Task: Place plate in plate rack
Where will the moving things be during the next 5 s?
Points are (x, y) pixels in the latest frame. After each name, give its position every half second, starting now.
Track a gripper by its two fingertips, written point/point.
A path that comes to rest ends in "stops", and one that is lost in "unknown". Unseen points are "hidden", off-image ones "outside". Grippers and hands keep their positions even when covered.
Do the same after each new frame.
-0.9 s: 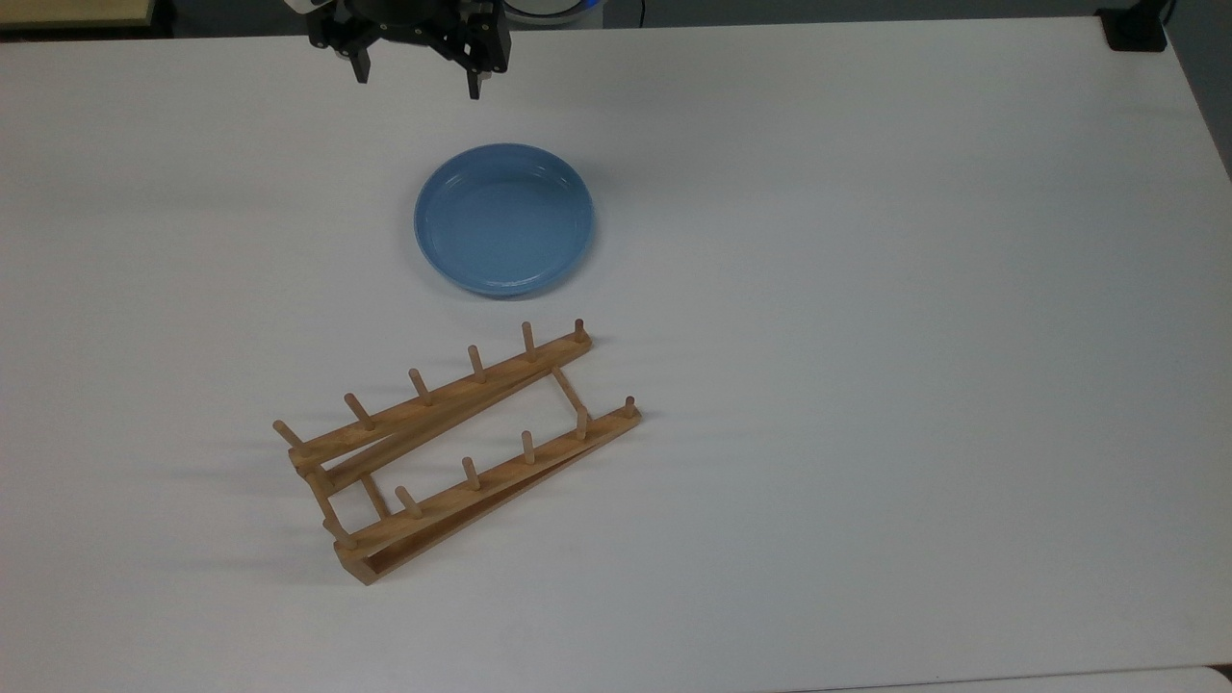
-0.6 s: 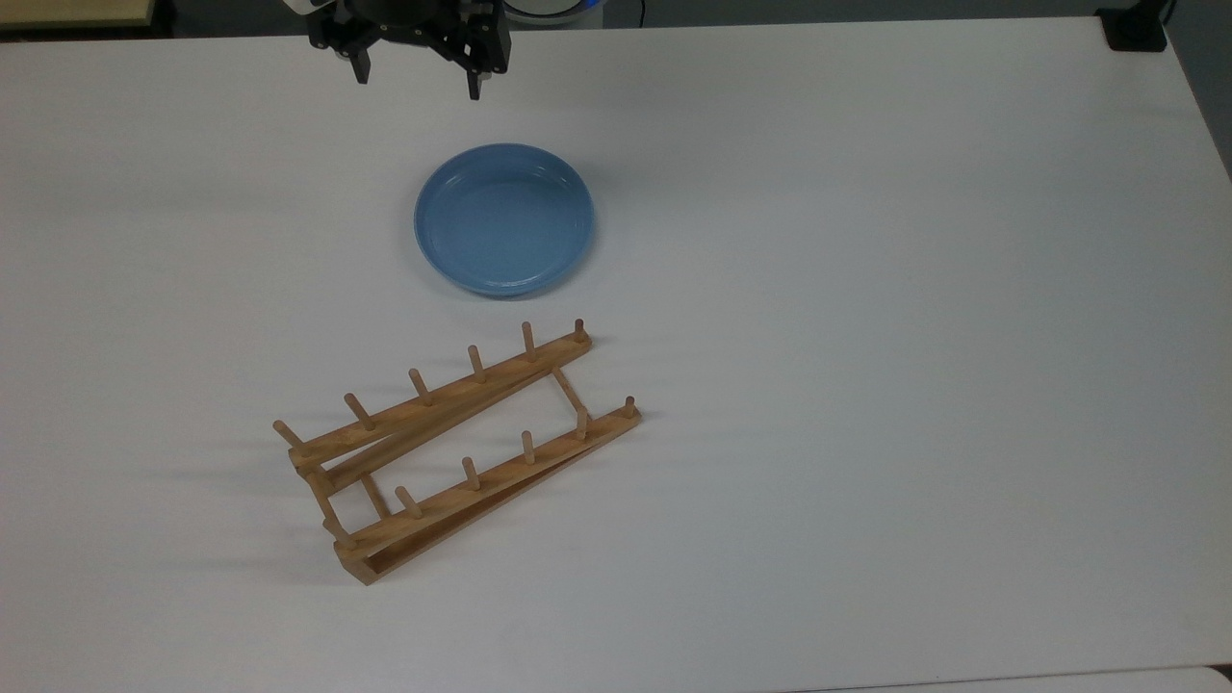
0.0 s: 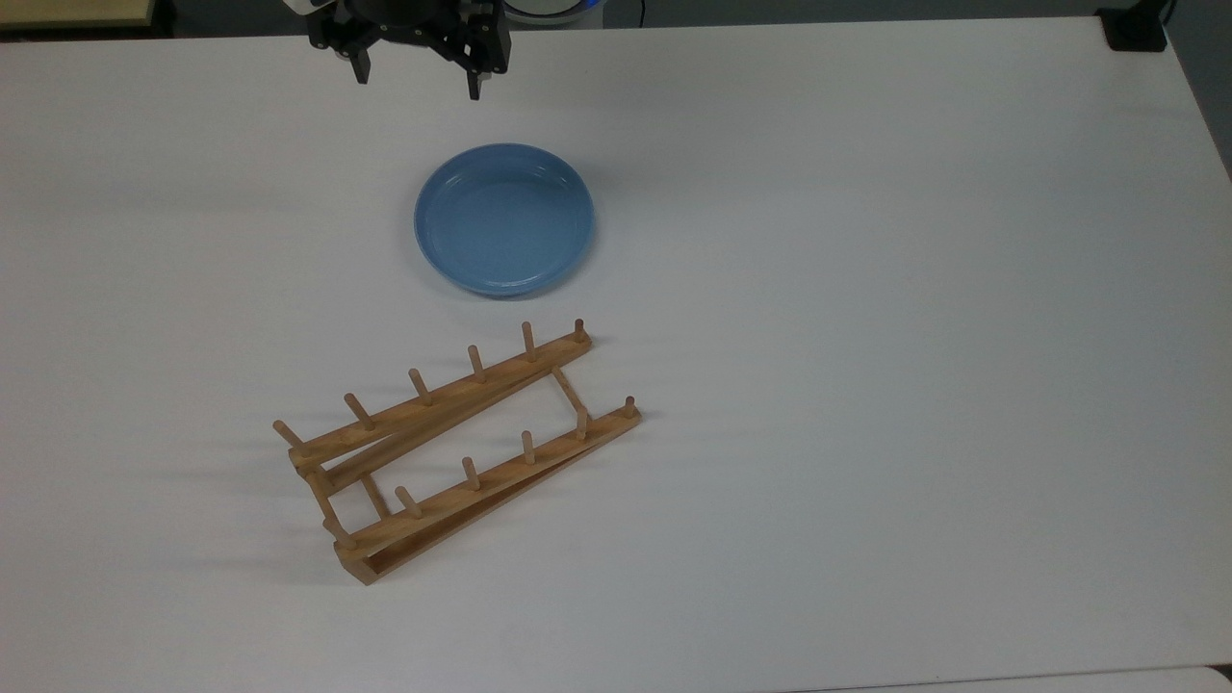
blue plate: (504, 219) (504, 219) (504, 219) (504, 219) (507, 221) (520, 225) (522, 218) (486, 191) (420, 246) (349, 332) (325, 379)
gripper: (371, 75)/(472, 91) (377, 81)/(478, 96) (364, 129)/(457, 121) (377, 212)/(453, 197) (403, 236)/(458, 222) (438, 245)/(456, 240) (439, 240)/(444, 238) (405, 176)/(410, 174) (303, 212)/(310, 212) (237, 248)/(244, 252) (224, 293)/(231, 296)

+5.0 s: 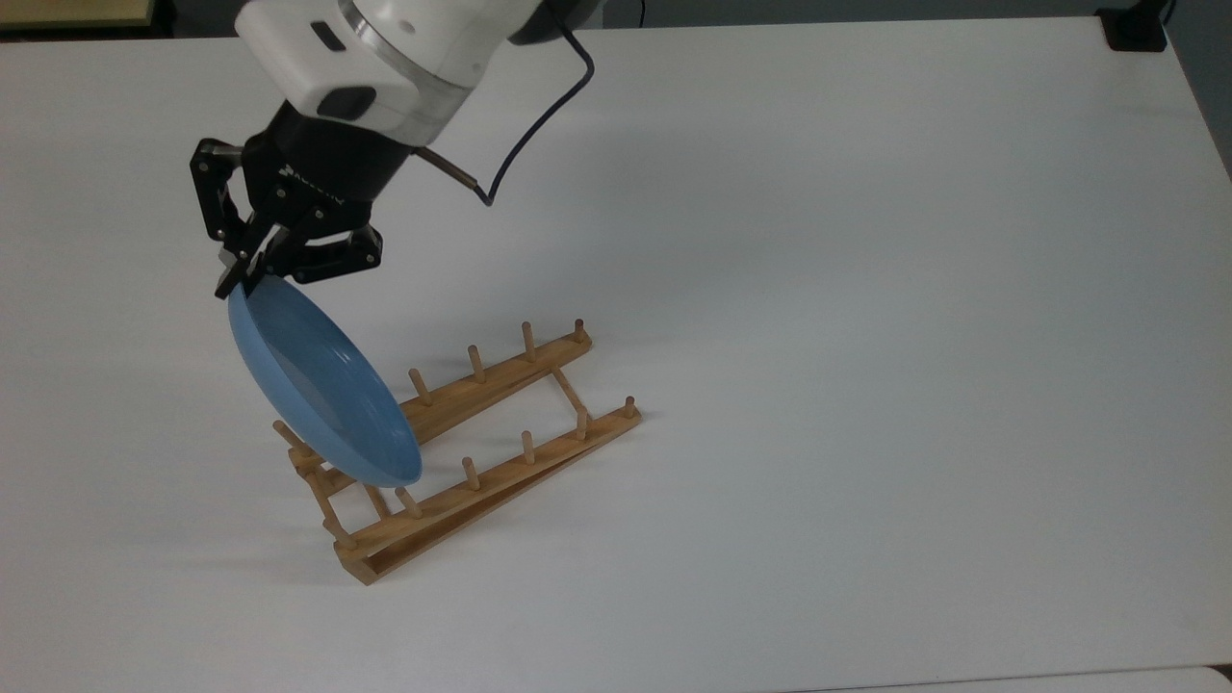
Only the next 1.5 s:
blue plate: (325, 379) (363, 421) (381, 437) (381, 435)
gripper: (224, 293)/(231, 296) (272, 340)/(278, 343) (303, 358)/(332, 369) (300, 337)/(404, 378)

